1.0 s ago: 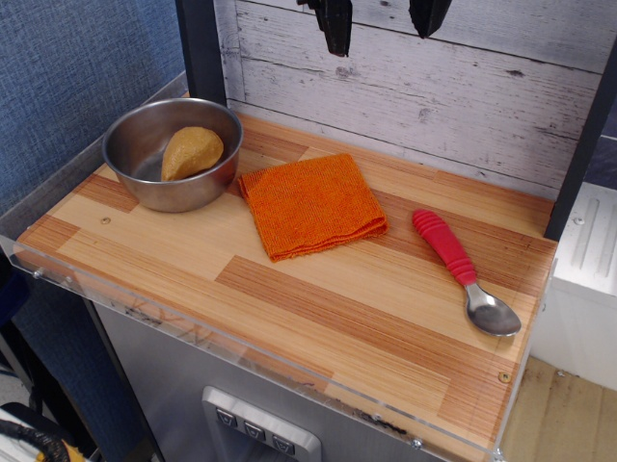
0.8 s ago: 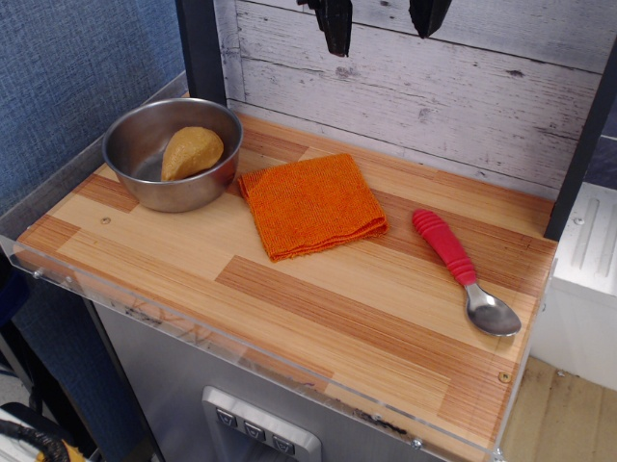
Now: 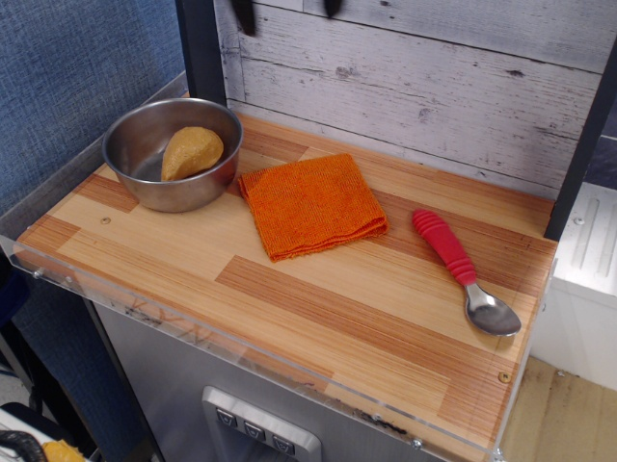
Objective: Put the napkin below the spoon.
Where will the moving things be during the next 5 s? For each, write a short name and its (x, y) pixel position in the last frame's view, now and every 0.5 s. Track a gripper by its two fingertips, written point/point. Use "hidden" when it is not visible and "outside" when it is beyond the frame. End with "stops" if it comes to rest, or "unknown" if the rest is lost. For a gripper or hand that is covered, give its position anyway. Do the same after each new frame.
orange folded cloth: (311, 205) (311, 205) (311, 205) (311, 205) (311, 205) (311, 205) (312, 206) (316, 218) (320, 262) (310, 306) (312, 318)
black robot gripper: (250, 36)/(331, 17) (210, 48)/(290, 36) (204, 84)/(285, 79) (247, 124)/(321, 119) (265, 155)/(334, 152) (282, 185)/(347, 183) (286, 204)/(348, 201) (290, 216)/(353, 214) (293, 256)/(362, 258) (279, 299)/(352, 308) (281, 309)/(356, 322)

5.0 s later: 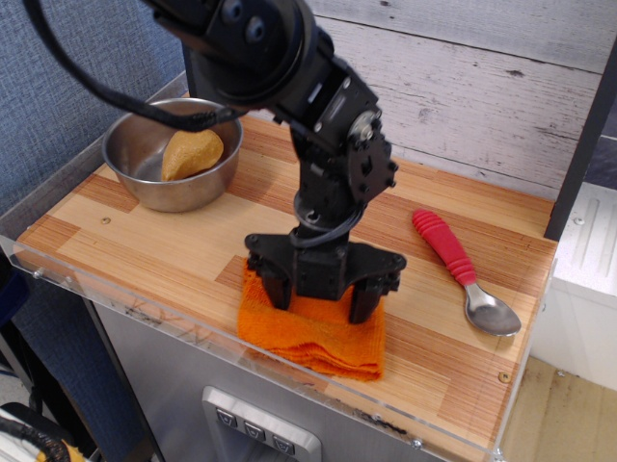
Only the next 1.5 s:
orange folded cloth: (312, 318) (315, 300) stops
black robot gripper: (281, 309)/(356, 322) (286, 234)/(362, 234) (276, 132)/(357, 121) (262, 94)/(345, 80)

